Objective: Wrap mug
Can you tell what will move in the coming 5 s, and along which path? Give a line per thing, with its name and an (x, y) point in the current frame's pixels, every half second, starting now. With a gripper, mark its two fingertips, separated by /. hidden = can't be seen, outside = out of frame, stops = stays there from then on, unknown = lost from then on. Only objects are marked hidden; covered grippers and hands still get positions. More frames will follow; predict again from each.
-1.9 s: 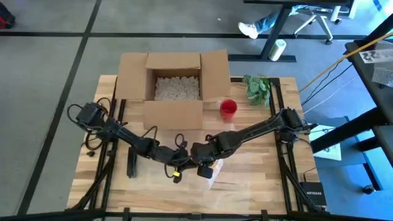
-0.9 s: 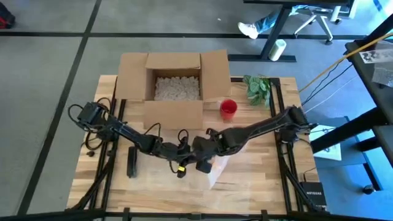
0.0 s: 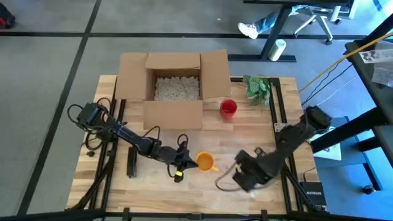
bubble wrap sheet: (200, 163) (202, 163) (202, 163) (202, 163) (201, 162) (197, 161) (189, 162) (184, 162) stops
left gripper: (198, 166)/(198, 165) (198, 168)/(198, 166) (202, 165)/(202, 163) (206, 162)/(206, 160) (209, 161)/(209, 159) (207, 163)/(207, 161) (202, 164)/(203, 161) (198, 161)/(198, 159) (192, 159)/(192, 156) (184, 158)/(183, 154) (184, 150)/(184, 148)
right gripper: (237, 168)/(243, 158) (257, 166)/(261, 157) (255, 164)/(257, 157) (253, 162)/(254, 157) (250, 158)/(251, 155) (237, 153)/(238, 151) (212, 154)/(213, 151) (196, 156)/(196, 154) (192, 156)/(192, 154) stops

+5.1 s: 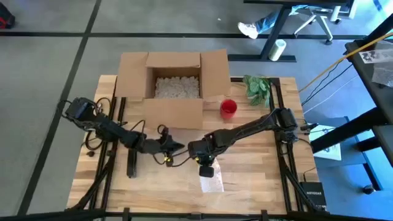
left gripper: (185, 147)/(185, 145) (193, 149)/(193, 145) (194, 150)/(194, 145) (193, 155)/(194, 146) (192, 157)/(193, 148) (192, 161)/(193, 151) (190, 165)/(192, 156) (189, 172)/(191, 163) (191, 170)/(192, 163) (193, 167)/(194, 163) (194, 166)/(195, 163)
right gripper: (192, 157)/(192, 154) (189, 156)/(189, 153) (188, 157)/(188, 154) (189, 157)/(189, 154) (188, 155)/(188, 152) (186, 153)/(187, 147) (187, 164)/(187, 155) (185, 166)/(186, 159) stops

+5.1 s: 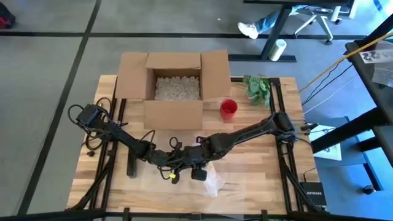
left gripper: (195, 166)/(195, 163) (195, 166)/(195, 163) (195, 166)/(195, 163) (195, 166)/(195, 163) (195, 166)/(195, 163) (186, 169)/(186, 167) (174, 169)/(174, 166) (163, 163)/(163, 161) (158, 161)/(158, 159) (154, 158)/(154, 157) (153, 158)/(153, 157)
right gripper: (185, 163)/(185, 158) (190, 165)/(190, 158) (198, 173)/(199, 165) (193, 169)/(194, 163) (188, 166)/(189, 161) (187, 166)/(187, 162) (187, 166)/(187, 163) (187, 166)/(188, 162) (187, 166)/(188, 162) (189, 165)/(190, 161) (197, 166)/(198, 160)

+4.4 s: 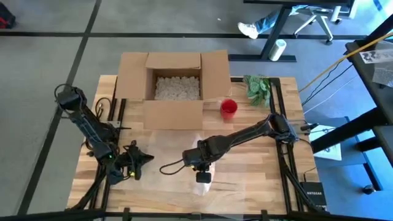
left gripper: (154, 158)/(154, 157) (153, 158)/(153, 157) (152, 158)/(152, 157) (149, 157)/(149, 155) (145, 155)/(145, 153) (146, 155)/(147, 152) (148, 155)/(149, 152) (149, 154)/(150, 151) (152, 156)/(152, 152) (155, 158)/(154, 153) (152, 154)/(151, 151)
right gripper: (188, 165)/(189, 161) (195, 166)/(196, 160) (203, 166)/(204, 159) (227, 179)/(228, 174) (229, 186)/(230, 182) stops

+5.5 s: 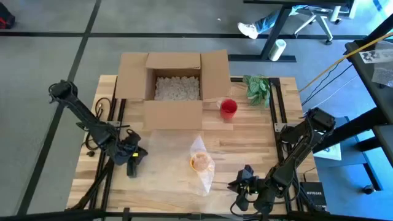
bubble wrap sheet: (179, 163) (179, 163) (179, 163) (180, 163) (183, 163) (185, 164) (188, 165) (189, 165) (189, 166) (190, 166) (193, 166)
left gripper: (148, 155)/(147, 152) (153, 156)/(153, 154) (157, 153)/(157, 152) (161, 153)/(161, 152) (174, 152)/(174, 151) (187, 153)/(187, 151) (196, 161)/(196, 159) (189, 162)/(189, 160) (180, 166)/(180, 163) (171, 176)/(171, 173) (174, 182)/(174, 177)
right gripper: (228, 188)/(228, 184) (227, 188)/(228, 184) (227, 188)/(228, 184) (227, 188)/(227, 184) (224, 183)/(224, 178) (220, 177)/(221, 173) (204, 163)/(204, 158) (201, 166)/(201, 158) (196, 167)/(196, 158) (189, 166)/(189, 159) (186, 166)/(187, 161)

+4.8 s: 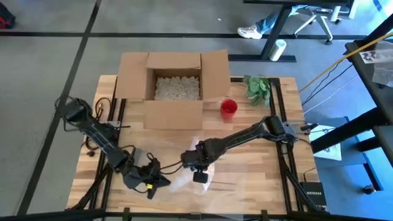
bubble wrap sheet: (192, 166) (194, 166) (197, 166) (199, 165) (198, 165) (199, 165) (199, 167) (199, 169) stops
left gripper: (170, 184)/(171, 181) (181, 178)/(180, 171) (190, 172)/(188, 161) (193, 168)/(191, 158) (192, 170)/(190, 161) (185, 179)/(184, 173) (185, 177)/(184, 173) (190, 171)/(189, 166) (188, 173)/(187, 168) (189, 173)/(187, 168) (193, 171)/(192, 167)

